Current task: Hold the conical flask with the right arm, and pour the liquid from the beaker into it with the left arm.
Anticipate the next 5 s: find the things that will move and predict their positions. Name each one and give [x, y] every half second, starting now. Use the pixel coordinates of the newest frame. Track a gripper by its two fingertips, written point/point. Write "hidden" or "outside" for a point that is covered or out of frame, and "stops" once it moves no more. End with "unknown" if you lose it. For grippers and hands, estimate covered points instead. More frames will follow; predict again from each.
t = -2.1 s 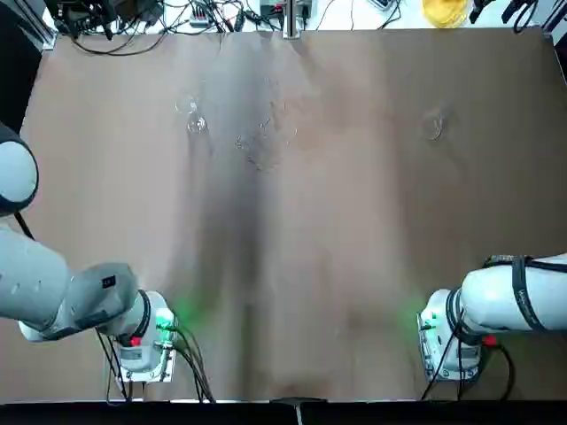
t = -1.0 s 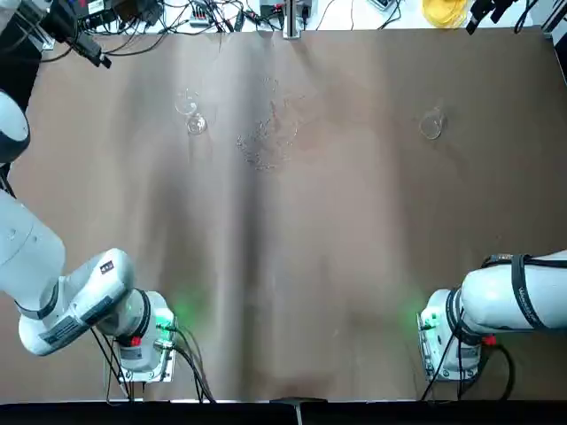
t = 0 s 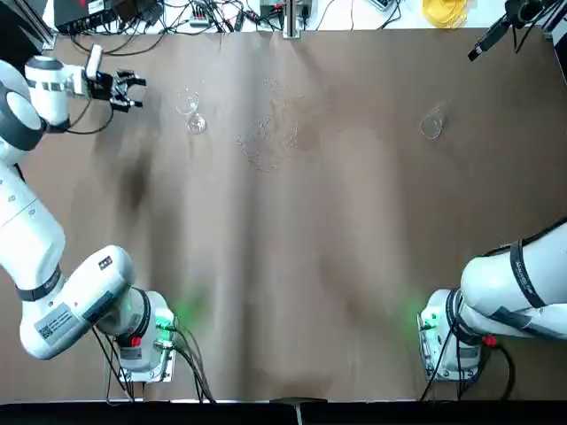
clear glass beaker: [191, 112] [193, 111] [194, 110] [196, 109] [199, 107] [201, 105] [203, 104] [206, 104] [210, 99] [220, 76] [235, 59]
clear conical flask: [432, 124] [432, 124] [432, 124] [432, 124] [432, 124] [432, 124] [432, 124] [423, 118] [397, 101] [361, 98] [324, 107]
left gripper: [145, 82]/[142, 105] [161, 87]/[158, 111] [176, 92]/[174, 116] [191, 96]/[189, 121] [195, 96]/[193, 121] [199, 95]/[198, 120] [203, 95]/[202, 120] [207, 95]/[206, 119] [212, 89]/[211, 112] [220, 69]/[218, 89] [233, 57]/[231, 72]
right gripper: [470, 58]/[476, 53] [465, 67]/[470, 72] [459, 77]/[464, 91] [453, 85]/[458, 109] [448, 91]/[452, 110] [442, 97]/[445, 112] [437, 101]/[440, 112] [427, 94]/[430, 105] [401, 74]/[403, 86] [365, 70]/[366, 81] [326, 77]/[324, 88]

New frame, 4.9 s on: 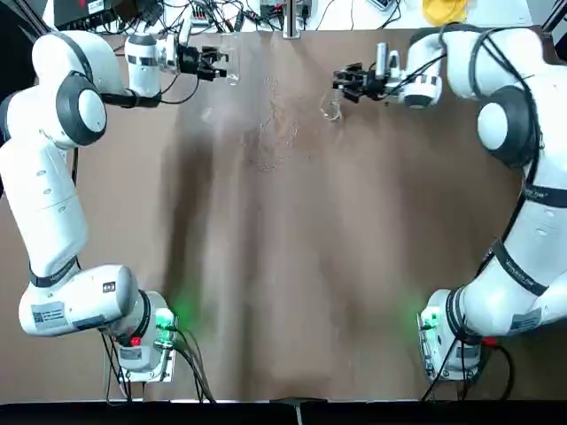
clear glass beaker: [230, 60] [248, 56] [252, 59] [256, 65] [261, 73] [267, 82] [272, 92] [277, 100] [279, 105] stops
clear conical flask: [332, 104] [303, 114] [295, 113] [292, 121] [291, 126] [291, 129] stops
left gripper: [229, 58]/[226, 74] [246, 55]/[243, 66] [248, 62]/[246, 66] [251, 66]/[249, 73] [256, 70]/[254, 81] [263, 78]/[258, 91] [269, 86]/[263, 100] [272, 92]/[265, 107] [276, 97]/[266, 111] [278, 101]/[265, 113] [281, 102]/[264, 115]
right gripper: [334, 74]/[333, 85] [304, 84]/[301, 95] [294, 84]/[291, 95] [291, 91]/[287, 102] [288, 99]/[284, 108] [288, 101]/[284, 111] stops

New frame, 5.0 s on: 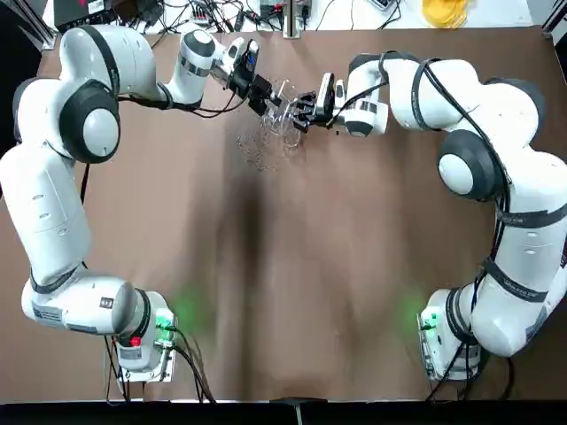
clear glass beaker: [281, 107] [282, 106] [282, 106] [283, 106] [284, 105] [284, 106] [282, 106] [269, 101] [239, 90] [223, 102] [213, 111]
clear conical flask: [292, 132] [292, 132] [292, 132] [292, 132] [292, 132] [292, 132] [292, 132] [293, 131] [299, 127] [328, 111] [363, 104]
left gripper: [281, 102]/[264, 115] [282, 101]/[263, 116] [282, 100]/[263, 117] [284, 98]/[264, 117] [286, 97]/[265, 116] [285, 99]/[267, 116] [280, 103]/[272, 114] [270, 98]/[262, 109] [243, 85]/[232, 108] [226, 96]/[217, 120] [217, 105]/[210, 129]
right gripper: [289, 104]/[285, 114] [289, 104]/[285, 114] [289, 104]/[285, 114] [289, 104]/[285, 114] [289, 104]/[285, 114] [289, 104]/[285, 114] [289, 104]/[285, 114] [290, 103]/[286, 113] [296, 98]/[292, 109] [327, 83]/[324, 94] [364, 77]/[360, 88]

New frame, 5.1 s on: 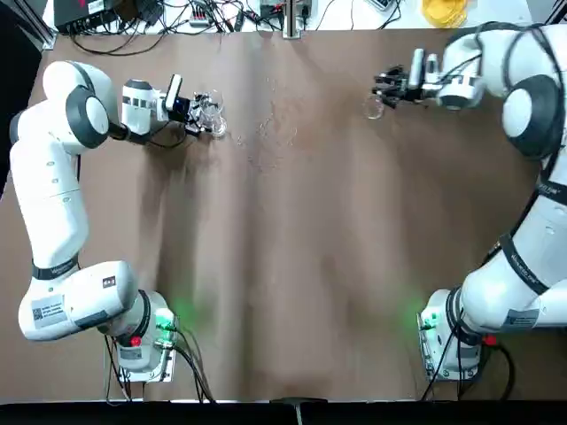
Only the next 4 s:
clear conical flask: [374, 105] [420, 114] [430, 124] stops
left gripper: [217, 106]/[211, 131] [217, 108]/[211, 135] [211, 106]/[207, 137] [181, 90]/[175, 114] [160, 65]/[154, 81] [159, 51]/[147, 55] [148, 45]/[129, 46] [135, 41]/[107, 41] [128, 38]/[94, 37]
right gripper: [376, 79]/[372, 90] [424, 88]/[423, 100] [435, 99]/[435, 111] [439, 96]/[438, 114] [454, 88]/[456, 103] [448, 68]/[451, 63] [447, 47]/[459, 41] [447, 25]/[470, 23] [447, 12]/[477, 12]

